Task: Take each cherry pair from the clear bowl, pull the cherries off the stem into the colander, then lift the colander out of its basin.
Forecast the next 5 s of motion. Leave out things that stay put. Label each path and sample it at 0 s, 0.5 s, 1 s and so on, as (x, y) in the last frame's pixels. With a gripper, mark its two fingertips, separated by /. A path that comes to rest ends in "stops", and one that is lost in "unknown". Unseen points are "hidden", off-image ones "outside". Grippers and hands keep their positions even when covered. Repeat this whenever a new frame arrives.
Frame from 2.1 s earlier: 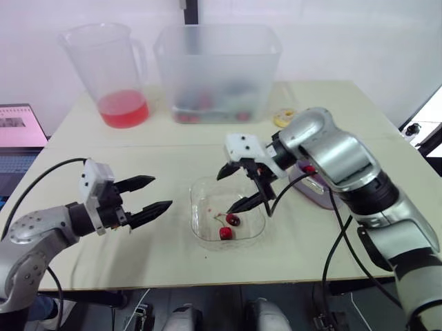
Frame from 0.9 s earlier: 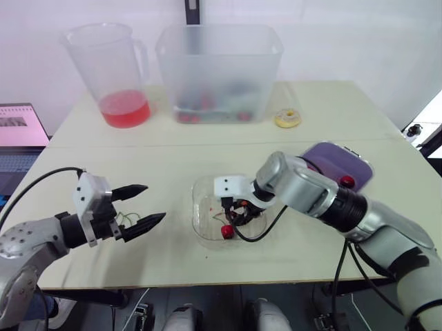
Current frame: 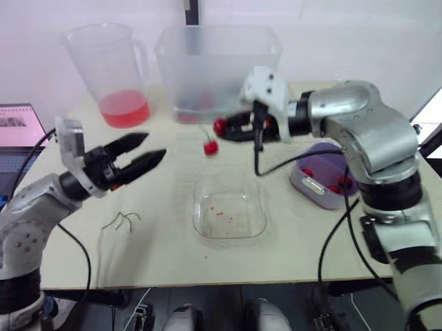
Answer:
dark red cherry: (221, 127) (222, 86) (206, 97) (204, 100) (206, 101) (206, 103) (205, 110) (209, 124) (214, 139) (215, 143) (216, 147)
red cherry: (211, 148) (207, 103) (189, 113) (187, 115) (189, 115) (190, 117) (189, 121) (192, 133) (195, 147) stops
green forked cherry stem: (207, 130) (206, 77) (191, 86) (190, 89) (193, 91) (194, 93) (194, 96) (200, 110) (207, 126) (206, 128) (206, 131)
red cherry: (307, 174) hidden hidden hidden hidden hidden hidden hidden (327, 182) stops
red cherry: (345, 183) hidden (341, 183) (340, 183) (339, 182) (338, 182) hidden hidden (336, 181) stops
left gripper: (148, 134)/(166, 150) (175, 80)/(192, 83) (188, 77)/(204, 76) (192, 76)/(203, 75) (194, 76)/(199, 76) (193, 77)/(196, 76) (194, 81)/(197, 81) (201, 95)/(205, 96) (209, 110)/(214, 113) (210, 113)/(215, 115) (210, 115)/(215, 117)
right gripper: (220, 121)/(218, 135) (223, 79)/(215, 92) (207, 88)/(199, 102) (205, 91)/(197, 106) (206, 93)/(199, 107) (210, 95)/(201, 111) (225, 97)/(203, 124) (220, 112)/(201, 138) (210, 130)/(198, 152) (211, 136)/(201, 153) (211, 141)/(204, 154)

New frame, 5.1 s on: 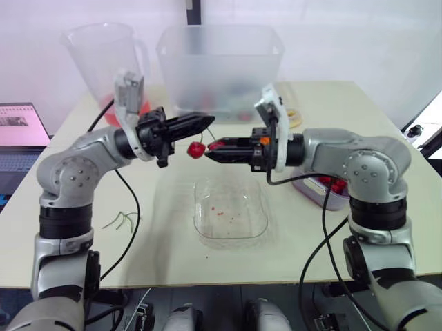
dark red cherry: (216, 148) (253, 155) (289, 161) (317, 165) (312, 163) hidden hidden hidden hidden (315, 170) (312, 171)
red cherry: (196, 150) (195, 150) (193, 150) (193, 147) (202, 139) (208, 140) (210, 140) (222, 152) (283, 162) (343, 161) (331, 167)
green forked cherry stem: (206, 131) (205, 132) (204, 134) (205, 131) (214, 121) (220, 122) (220, 122) (220, 124) (213, 132) (204, 150) (190, 169)
red cherry: (325, 181) (326, 182) (326, 183) (327, 184) (327, 184) hidden hidden hidden hidden (329, 185) (333, 187)
red cherry: (338, 181) (339, 181) (339, 180) (339, 180) (338, 181) hidden hidden hidden hidden (344, 182) (351, 187)
left gripper: (210, 115)/(215, 118) (210, 115)/(215, 118) (209, 116)/(214, 118) (211, 111)/(215, 113) (219, 97)/(224, 99) (226, 98)/(230, 100) (226, 98)/(230, 100) (227, 99)/(231, 101) (221, 108)/(226, 110) (213, 129)/(217, 131) (199, 151)/(204, 153)
right gripper: (211, 142)/(204, 154) (255, 142)/(244, 157) (298, 143)/(283, 160) (319, 136)/(305, 156) (248, 118)/(241, 142) (197, 127)/(188, 147) (193, 135)/(189, 146) (206, 150)/(203, 158) (271, 160)/(267, 168) (344, 151)/(333, 163) (304, 143)/(299, 163)

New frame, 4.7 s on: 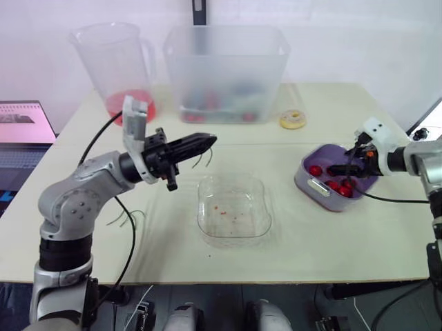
red cherry: (332, 170) (331, 165) hidden hidden (327, 165) (324, 165) (320, 165) (324, 166) (326, 168) (327, 169) (335, 160)
green forked cherry stem: (204, 156) (182, 179) (139, 208) (136, 210) (135, 210) (134, 210) (131, 212) (132, 211) stops
purple colander: (336, 177) (336, 177) (336, 177) (336, 177) (336, 177) (336, 177) (332, 175) (334, 176) (335, 176) (336, 176) (341, 165)
left gripper: (213, 136)/(217, 138) (191, 161)/(195, 163) (146, 192)/(150, 193) (111, 184)/(122, 183) (107, 168)/(123, 185) (149, 158)/(157, 188) (173, 142)/(180, 171) (173, 141)/(186, 168) (175, 141)/(189, 168) (177, 140)/(192, 168) (181, 141)/(193, 169)
right gripper: (343, 153)/(327, 170) (278, 137)/(280, 159) (243, 149)/(247, 177) (251, 154)/(254, 182) (298, 138)/(293, 162) (366, 167)/(355, 192) (384, 169)/(367, 198) (333, 158)/(317, 187) (321, 163)/(308, 186) (322, 173)/(312, 188) (325, 168)/(318, 178)

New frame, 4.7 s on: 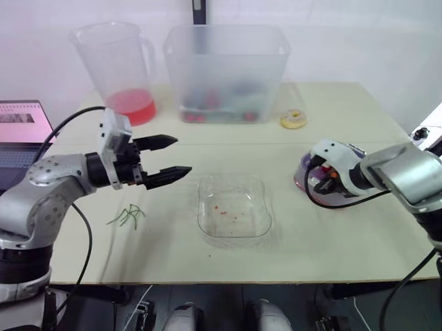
red cherry: (327, 169) (339, 153) (352, 138) hidden hidden (349, 133) (353, 139) hidden hidden (269, 152) (269, 152)
purple colander: (336, 176) (344, 158) (351, 140) (349, 141) (348, 143) (338, 136) (345, 143) (279, 126) (263, 156) stops
red cherry: hidden hidden (365, 161) (360, 161) (363, 163) hidden hidden hidden hidden (280, 155) (280, 155)
left gripper: (178, 140)/(193, 168) (183, 141)/(194, 170) (187, 142)/(195, 173) (191, 144)/(198, 175) (191, 145)/(200, 175) (190, 151)/(200, 181) (189, 152)/(199, 181) (178, 157)/(192, 186) (171, 158)/(188, 188) (173, 147)/(191, 176) (168, 154)/(184, 180)
right gripper: (322, 177)/(314, 189) (327, 162)/(321, 171) (333, 148)/(328, 154) (330, 145)/(325, 148) (331, 150)/(327, 155) (330, 151)/(326, 157) (336, 156)/(332, 162) (279, 143)/(276, 149) (264, 170)/(262, 177) (271, 126)/(268, 148) (347, 152)/(338, 179)

